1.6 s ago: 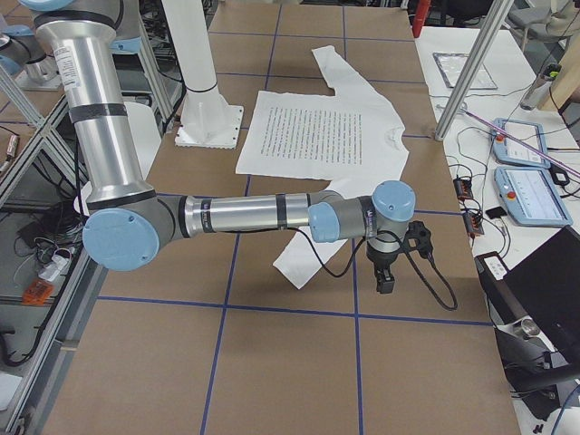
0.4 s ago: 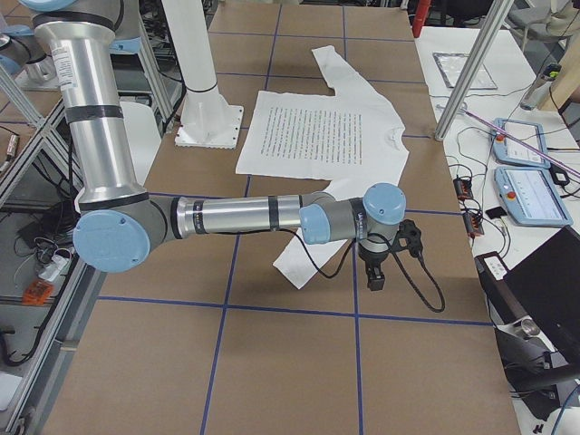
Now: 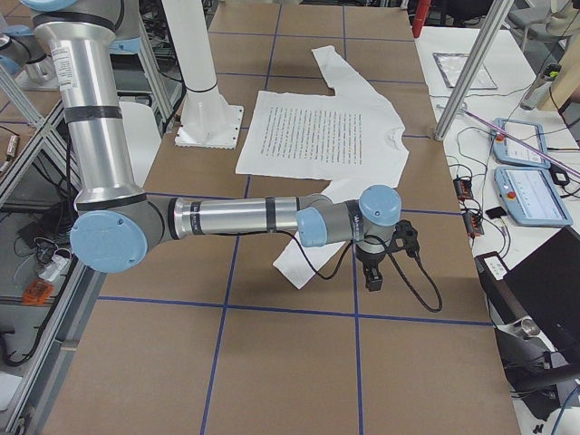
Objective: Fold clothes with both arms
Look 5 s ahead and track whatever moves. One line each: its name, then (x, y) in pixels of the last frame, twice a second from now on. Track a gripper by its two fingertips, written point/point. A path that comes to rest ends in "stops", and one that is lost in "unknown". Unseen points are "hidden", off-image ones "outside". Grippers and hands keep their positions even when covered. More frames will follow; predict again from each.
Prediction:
white long-sleeved shirt: (333, 150) (333, 150) (333, 150) (333, 150) (333, 150) (333, 150) (333, 149) (333, 148) (333, 146) (332, 140) (329, 136)
robot's right gripper: (361, 256)/(369, 285) (341, 253)/(345, 280) (321, 257)/(318, 281) (310, 269)/(305, 291) (305, 274)/(301, 293) (301, 273)/(297, 290) (296, 282)/(295, 285) (303, 266)/(303, 266) (335, 211)/(335, 211) (361, 139)/(361, 140) (351, 81)/(351, 82)

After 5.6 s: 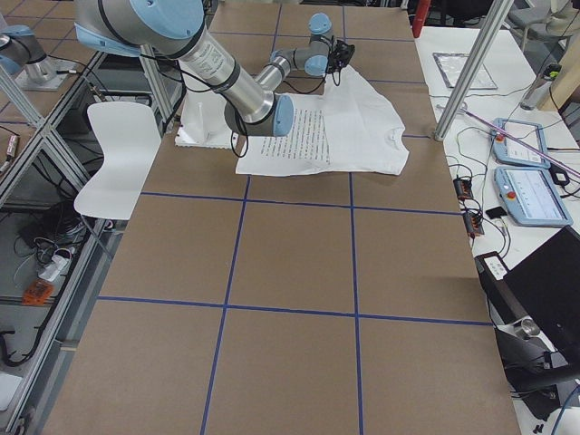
robot's left gripper: outside outside outside/(341, 6) (335, 26)/(333, 31) (328, 37)/(325, 41) (327, 42)/(325, 46) (329, 44)/(327, 48) (330, 45)/(328, 49) (329, 47)/(327, 51) (329, 50)/(329, 50) (334, 45)/(334, 45)
robot's right gripper: (338, 71)/(338, 71) (341, 72)/(339, 75) (348, 67)/(339, 82) (356, 92)/(345, 110) (359, 121)/(347, 140) (356, 132)/(345, 151) stops

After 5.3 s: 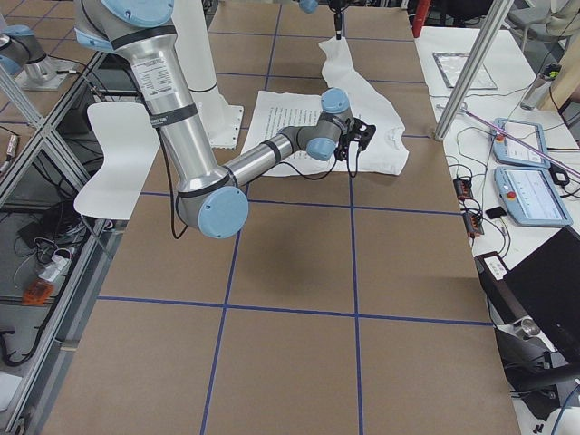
robot's left gripper: (339, 42)/(339, 42) (361, 55)/(362, 55) (363, 86)/(363, 86) (355, 119)/(355, 119) (344, 131)/(348, 130) (332, 116)/(337, 114) (339, 94)/(342, 93) (344, 86)/(347, 86) stops
robot's right gripper: (357, 139)/(346, 159) (357, 154)/(347, 174) (354, 175)/(345, 195) (354, 182)/(344, 202) (353, 181)/(344, 202) (341, 169)/(330, 188) (308, 153)/(296, 170) (274, 151)/(261, 165) (251, 158)/(236, 170) (244, 164)/(231, 174) (241, 167)/(233, 173)

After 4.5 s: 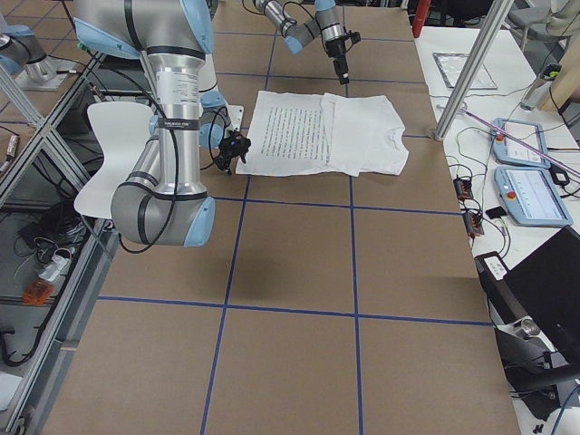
robot's left gripper: (344, 85)/(347, 85) (344, 85)/(347, 84) (342, 85)/(345, 85) (316, 90)/(319, 92) (279, 90)/(282, 95) (266, 90)/(270, 98) (262, 92)/(266, 99) (260, 91)/(264, 98) (260, 94)/(262, 98) (254, 89)/(255, 89) (246, 85)/(246, 86)
robot's right gripper: (244, 164)/(231, 174) (242, 167)/(233, 174) (237, 168)/(237, 169) (237, 166)/(236, 166) (236, 166)/(236, 166) (236, 165)/(236, 165) (236, 165)/(236, 165) (237, 165)/(236, 165) (237, 165)/(236, 165) (237, 164)/(237, 165) (237, 159)/(237, 160)

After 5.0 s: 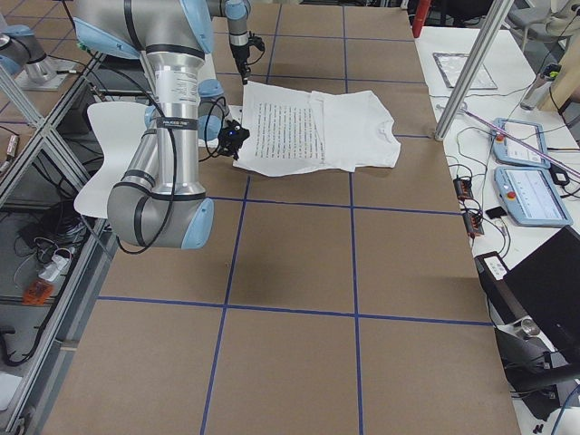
white long-sleeved shirt: (314, 130) (328, 131) (342, 131) (349, 130) (354, 129) stops
robot's left gripper: (246, 85)/(246, 85) (266, 79)/(267, 79) (320, 75)/(320, 75) (351, 73)/(351, 73) (364, 76)/(364, 76) (370, 83)/(370, 84) (371, 86)/(371, 86) (370, 86)/(370, 86) stops
robot's right gripper: (237, 159)/(237, 159) (262, 146)/(262, 146) (312, 150)/(312, 151) (359, 153)/(358, 153) (385, 155)/(384, 155) (391, 158)/(390, 158) (389, 160)/(389, 160) (386, 162)/(385, 162) (384, 149)/(378, 157) (344, 145)/(332, 160) (330, 153)/(315, 165)

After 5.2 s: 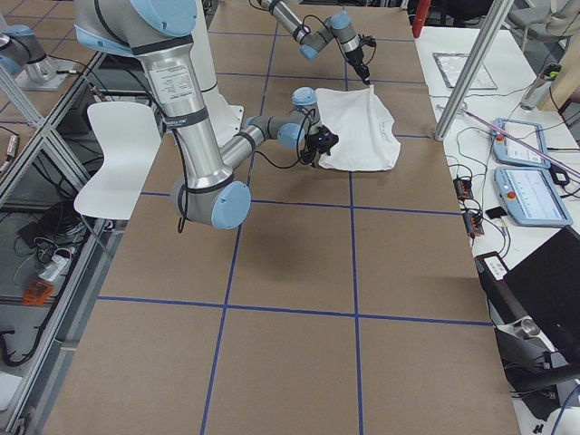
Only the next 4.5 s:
white long-sleeved shirt: (355, 130) (355, 130) (343, 135) (322, 142) (300, 150) (294, 152) (294, 152) (294, 152) (303, 147) (313, 140)
robot's left gripper: (366, 83)/(368, 85) (367, 83)/(369, 84) (367, 83)/(369, 84) (366, 79)/(368, 80) (339, 83)/(342, 83) (312, 96)/(316, 97) (301, 101)/(306, 104) (294, 105)/(298, 109) (301, 107)/(302, 108) (339, 97)/(339, 97)
robot's right gripper: (329, 155)/(313, 167) (319, 162)/(317, 163) (314, 162)/(313, 162) (271, 155)/(271, 156) (221, 156)/(219, 158) (245, 146)/(229, 154) (300, 141)/(282, 152) (314, 146)/(296, 158) stops

